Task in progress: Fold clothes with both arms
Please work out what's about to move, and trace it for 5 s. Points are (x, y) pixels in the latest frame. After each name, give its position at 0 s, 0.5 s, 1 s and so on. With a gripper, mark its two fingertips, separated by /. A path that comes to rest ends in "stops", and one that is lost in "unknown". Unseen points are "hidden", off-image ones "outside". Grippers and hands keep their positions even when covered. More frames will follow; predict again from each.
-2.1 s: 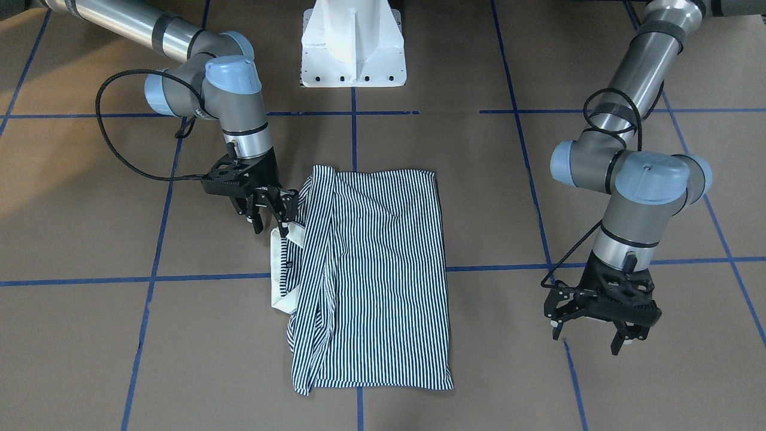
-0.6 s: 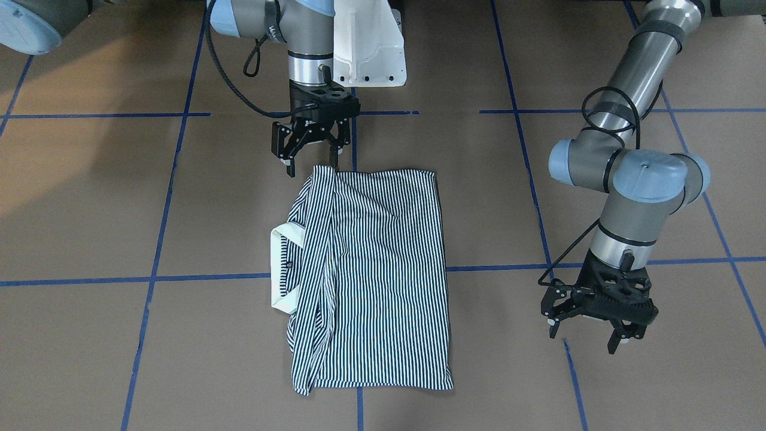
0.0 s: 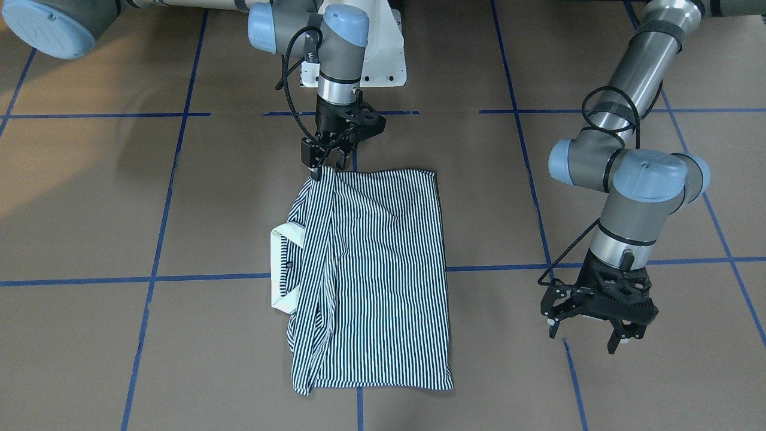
robot's left gripper: (607, 351)/(554, 336) (607, 350)/(553, 336) (608, 350)/(554, 336) (606, 350)/(552, 335) (604, 349)/(550, 334) (601, 348)/(548, 333) (594, 345)/(541, 331) stops
robot's right gripper: (340, 170)/(316, 180) (331, 175)/(322, 180) (327, 176)/(319, 180) (298, 176)/(295, 177) (285, 167)/(278, 170) (301, 155)/(265, 166) (310, 195)/(270, 205) (309, 210)/(270, 219) (304, 213)/(266, 222) (285, 221)/(248, 231) (254, 222)/(213, 234)

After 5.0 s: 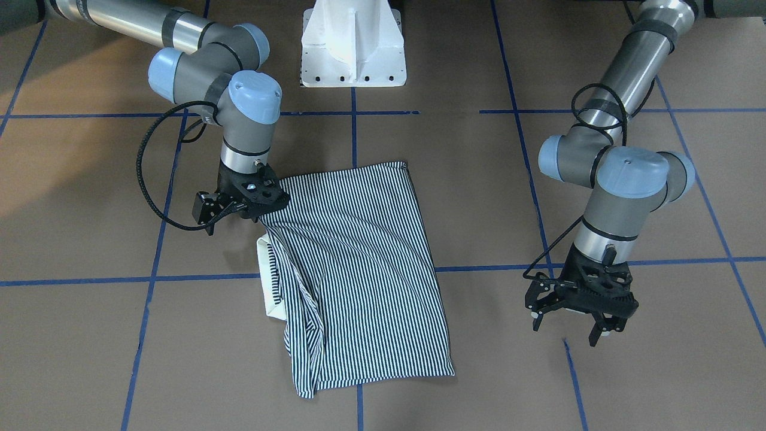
robot's left gripper: (589, 343)/(537, 329) (589, 343)/(537, 328) (585, 339)/(534, 324) (584, 337)/(534, 322) (584, 336)/(534, 321) (583, 336)/(533, 321) (580, 335)/(529, 320) (576, 333)/(524, 317) stops
robot's right gripper: (253, 222)/(212, 233) (259, 221)/(216, 232) (309, 242)/(266, 252) (306, 270)/(264, 282) (295, 278)/(253, 291) (255, 294)/(210, 309) (258, 292)/(210, 308) (295, 294)/(247, 306) (314, 301)/(268, 311) (316, 301)/(274, 310) (303, 308)/(261, 318)

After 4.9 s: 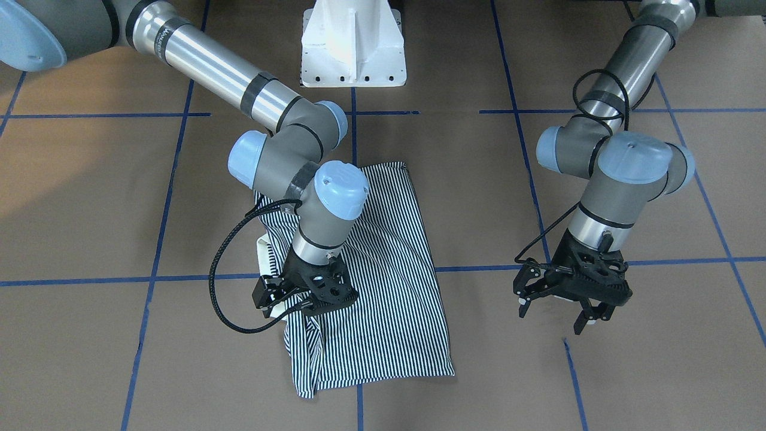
robot's left gripper: (574, 331)/(523, 315) (572, 331)/(521, 315) (563, 326)/(513, 309) (508, 265)/(465, 249) (453, 209)/(416, 199) (426, 187)/(395, 186) (413, 179)/(389, 178) (410, 174)/(386, 173) (408, 173)/(386, 172) (399, 176)/(399, 176) (404, 177)/(403, 177)
robot's right gripper: (309, 304)/(267, 314) (272, 325)/(227, 336) (241, 335)/(189, 351) (249, 282)/(194, 298) (251, 237)/(203, 246) (251, 227)/(208, 232) (248, 227)/(206, 232) (246, 228)/(203, 232) (244, 228)/(201, 232) (245, 229)/(202, 232) (266, 218)/(228, 219)

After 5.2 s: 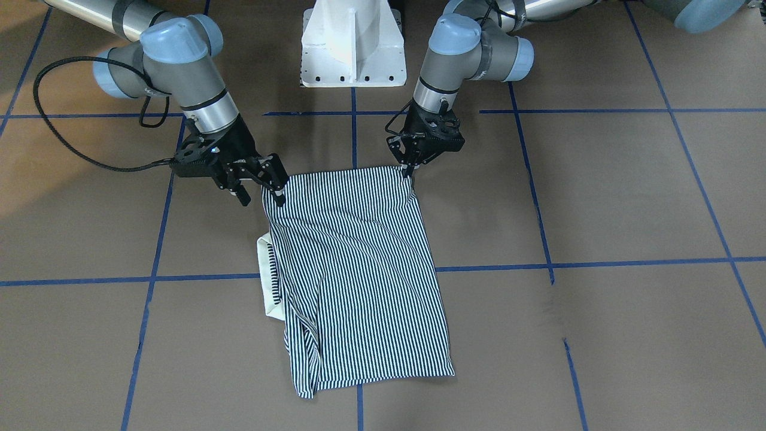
striped shirt with white collar: (356, 277) (356, 277) (356, 277) (356, 277) (356, 277) (356, 277) (356, 277) (358, 252) (363, 204) (368, 165) (369, 188)
robot's left gripper: (405, 177)/(405, 177) (405, 176)/(404, 176) (404, 175)/(403, 175) (403, 174)/(403, 174) (403, 174)/(403, 174) (403, 174)/(403, 174) (403, 174)/(403, 174) (402, 170)/(402, 170) (416, 113)/(415, 112) (429, 84)/(428, 84) (433, 131)/(433, 131)
robot's right gripper: (281, 205)/(246, 205) (292, 181)/(274, 174) (293, 179)/(276, 169) (302, 190)/(285, 180) (306, 195)/(289, 184) (306, 197)/(290, 187) (301, 193)/(299, 192) (304, 191)/(303, 190) (314, 130)/(312, 129) (312, 89)/(310, 88) (317, 134)/(316, 134)

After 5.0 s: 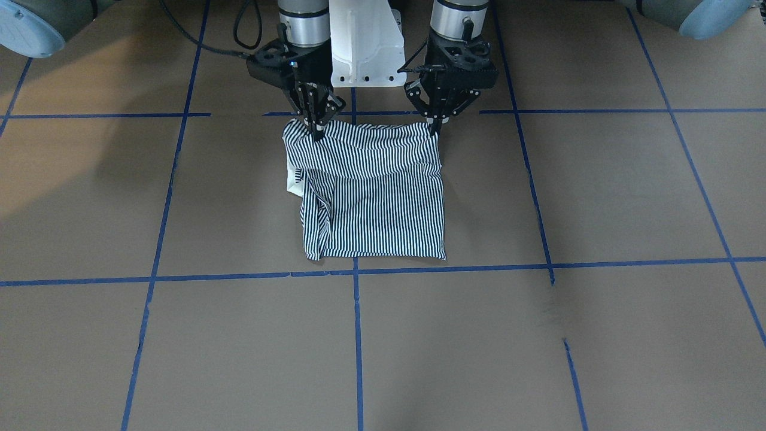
striped shirt with white collar: (369, 189) (369, 203) (370, 213) (370, 213) (368, 213) (367, 214) (367, 217) (366, 219) stops
robot's left gripper: (434, 133)/(433, 133) (441, 189)/(440, 190) (445, 235)/(444, 235) (456, 239)/(445, 239) (501, 233)/(455, 225) (506, 231)/(457, 222) (505, 230)/(457, 221) (504, 231)/(457, 222) (485, 235)/(440, 230) (458, 257)/(415, 258) (475, 275)/(432, 277)
robot's right gripper: (318, 138)/(316, 137) (330, 205)/(328, 204) (327, 225)/(325, 224) (329, 228)/(323, 225) (353, 222)/(317, 212) (366, 211)/(326, 204) (365, 229)/(325, 221) (341, 279)/(299, 267) (330, 296)/(283, 285) (319, 293)/(272, 282) (311, 292)/(264, 281)

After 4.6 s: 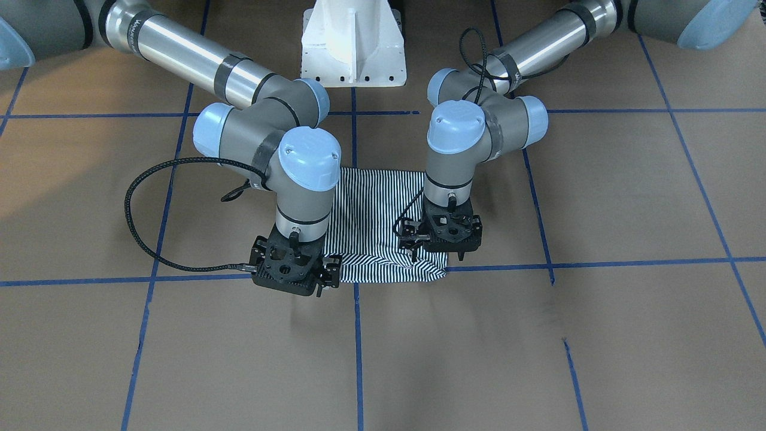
robot's left gripper: (459, 259)/(415, 260) (482, 280)/(438, 281) (557, 304)/(507, 296) (691, 245)/(634, 226) outside/(739, 192) outside outside outside outside stops
robot's right gripper: (317, 293)/(270, 282) (309, 292)/(262, 281) (266, 287)/(217, 282) (103, 240)/(43, 248) outside outside stops

